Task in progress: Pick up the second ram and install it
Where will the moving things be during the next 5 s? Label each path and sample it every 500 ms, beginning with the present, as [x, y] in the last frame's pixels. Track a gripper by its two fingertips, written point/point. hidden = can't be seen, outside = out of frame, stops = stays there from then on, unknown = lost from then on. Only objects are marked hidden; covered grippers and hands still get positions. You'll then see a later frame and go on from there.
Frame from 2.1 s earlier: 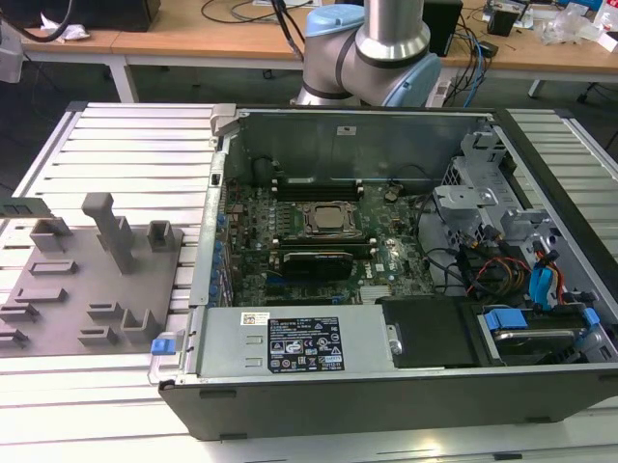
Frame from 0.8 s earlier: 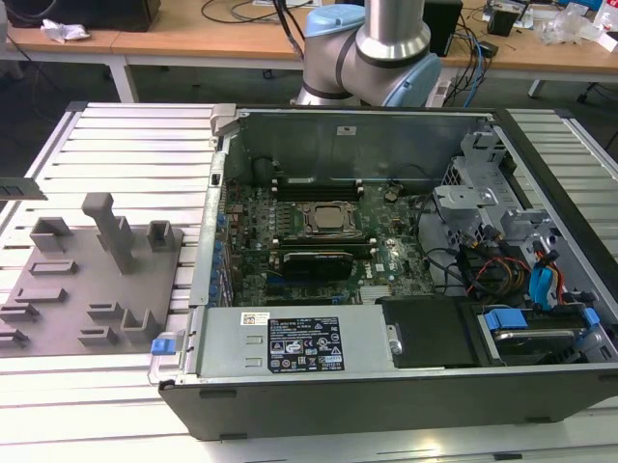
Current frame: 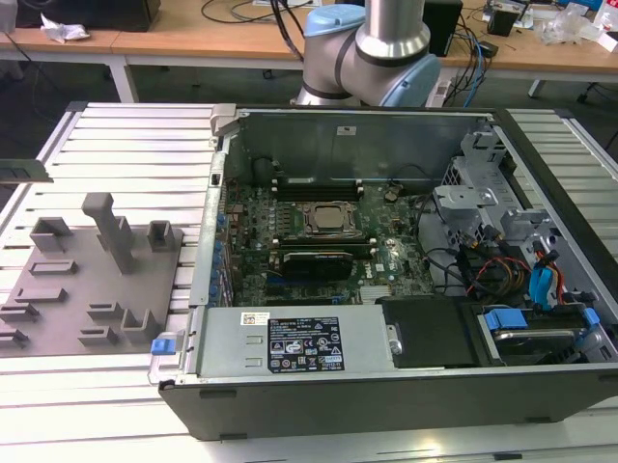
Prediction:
green RAM stick: [0, 171] [0, 167] [0, 163] [0, 160] [13, 158] [34, 158] [55, 158] [76, 157] [103, 157] [121, 157] [141, 157]
gripper: outside outside outside outside [4, 166]/[2, 169] [30, 166]/[28, 169] [53, 166]/[51, 169] [76, 166]/[75, 169] [99, 166]/[97, 169] [118, 166]/[117, 169] [130, 166]/[129, 169]

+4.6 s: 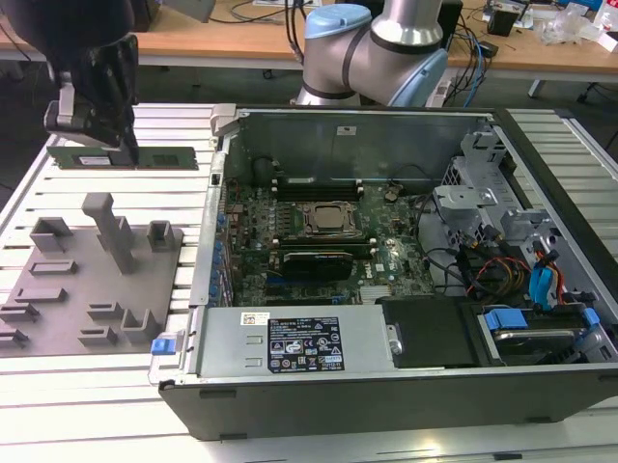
green RAM stick: [125, 157] [145, 157] [164, 157] [182, 158] [199, 158] [216, 158] [232, 158] [248, 158] [265, 158] [285, 158] [304, 158]
gripper: [121, 166]/[120, 169] [134, 166]/[133, 169] [159, 166]/[158, 169] [173, 166]/[172, 169] [192, 165]/[191, 168] [210, 165]/[210, 168] [229, 165]/[229, 168] [242, 165]/[242, 168] [257, 165]/[256, 168] [276, 165]/[276, 168] [298, 165]/[297, 168]

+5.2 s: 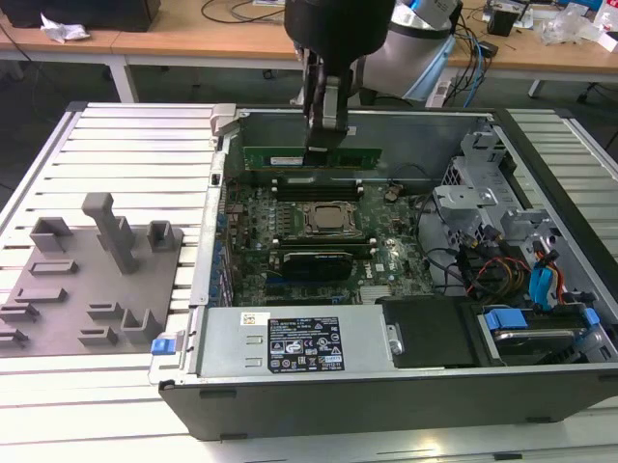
green RAM stick: [312, 158] [327, 158] [338, 158] [345, 158] [354, 157] [362, 162] [365, 167] [368, 170] [370, 173] stops
gripper: [302, 165]/[302, 168] [320, 165]/[320, 168] [330, 164]/[330, 167] [337, 163]/[337, 166] [347, 164]/[347, 167] [354, 172]/[355, 175] [356, 172]/[356, 175] [362, 173]/[362, 176] [362, 178]/[362, 180] stops

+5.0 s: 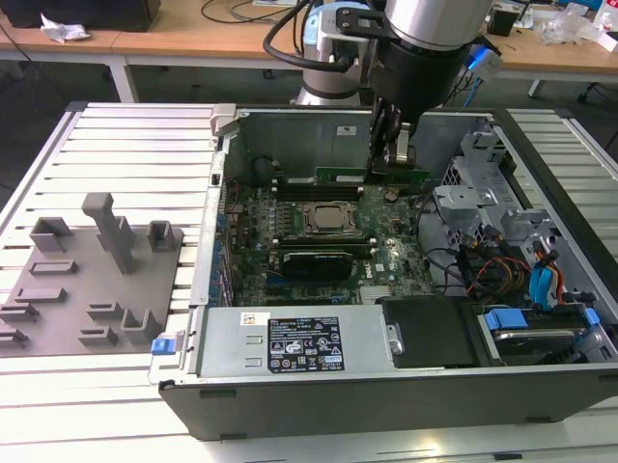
green RAM stick: [372, 177] [372, 177] [369, 184] [363, 194] [355, 200] [346, 205] [338, 212] [331, 219] [327, 226] [328, 229] [328, 231]
gripper: [362, 182]/[362, 185] [362, 182]/[362, 185] [361, 188]/[361, 190] [358, 199]/[358, 202] [342, 209]/[342, 211] [337, 212]/[337, 214] [329, 217]/[329, 220] [322, 224]/[322, 226] [320, 232]/[320, 234] stops

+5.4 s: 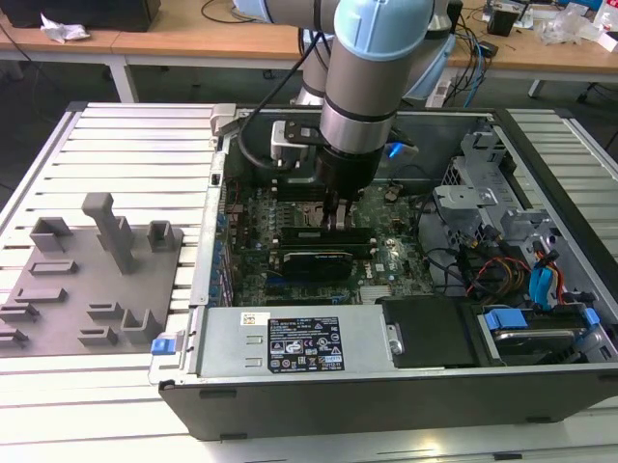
gripper: [320, 237]/[320, 239] [319, 239]/[319, 241] [319, 240]/[319, 242] [319, 240]/[319, 243] [318, 240]/[318, 242] [318, 240]/[318, 242] [317, 241]/[317, 243] [317, 239]/[317, 245] [319, 228]/[319, 235] [320, 214]/[320, 215] [320, 213]/[320, 214]

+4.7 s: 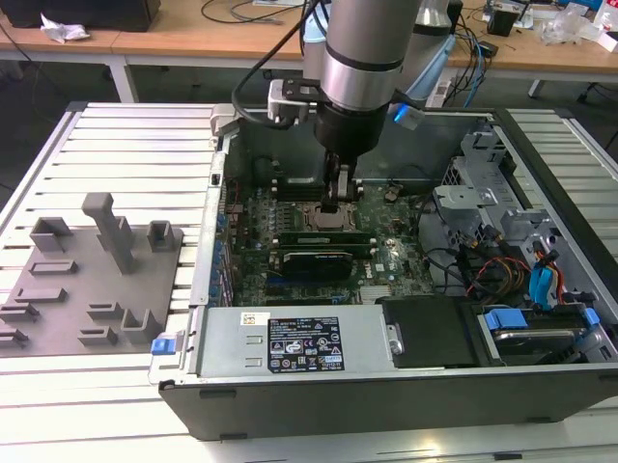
gripper: [320, 214]/[320, 214] [320, 213]/[320, 214] [339, 216]/[340, 217] [353, 228]/[353, 228] [351, 236]/[351, 237] [351, 233]/[351, 234] [331, 233]/[331, 234] [302, 234]/[302, 235] [292, 237]/[292, 238] [302, 235]/[302, 236] [316, 226]/[316, 226]

